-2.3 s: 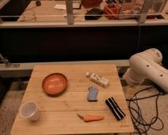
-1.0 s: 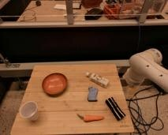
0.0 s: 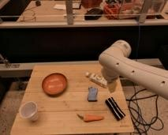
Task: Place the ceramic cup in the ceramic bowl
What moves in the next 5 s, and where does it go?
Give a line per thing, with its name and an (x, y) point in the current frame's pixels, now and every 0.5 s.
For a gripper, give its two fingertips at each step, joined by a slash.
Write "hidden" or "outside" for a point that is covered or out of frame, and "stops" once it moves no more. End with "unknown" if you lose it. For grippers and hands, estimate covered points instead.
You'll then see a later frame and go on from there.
robot's right gripper: (113, 92)/(103, 73) (95, 89)/(82, 73) (83, 86)/(69, 71) (67, 88)/(52, 75) (56, 95)/(39, 85) (48, 101)/(36, 94) (48, 102)/(32, 94) (48, 102)/(32, 94) (48, 103)/(32, 95) (48, 103)/(33, 96) (45, 101)/(40, 98)

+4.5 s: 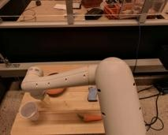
translucent white cup: (29, 111) (29, 111) (29, 111) (29, 111) (29, 111) (29, 111) (29, 111) (31, 109) (34, 106) (37, 103) (40, 100)
robot's right gripper: (48, 103)/(33, 96) (45, 101)/(40, 98) (46, 98)/(44, 97) (48, 97)/(46, 96) (49, 99)/(39, 94) (51, 98)/(33, 91) (52, 98)/(33, 91) (52, 99)/(31, 96) (47, 101)/(25, 106) (46, 104)/(25, 112) (43, 107)/(24, 114)

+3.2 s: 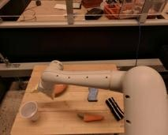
translucent white cup: (29, 111) (32, 108) (35, 105) (38, 102) (41, 99) (44, 95) (47, 92) (50, 89) (53, 86) (56, 83) (59, 80)
robot's right gripper: (52, 98)/(33, 93) (50, 99)/(29, 101) (46, 102)/(24, 108) (45, 106)/(24, 113) (38, 111)/(24, 116) (34, 115)/(32, 115) (43, 105)/(41, 105) (54, 91)/(52, 92) (64, 86)/(62, 86) (72, 82)/(71, 82) (66, 80)/(65, 80)

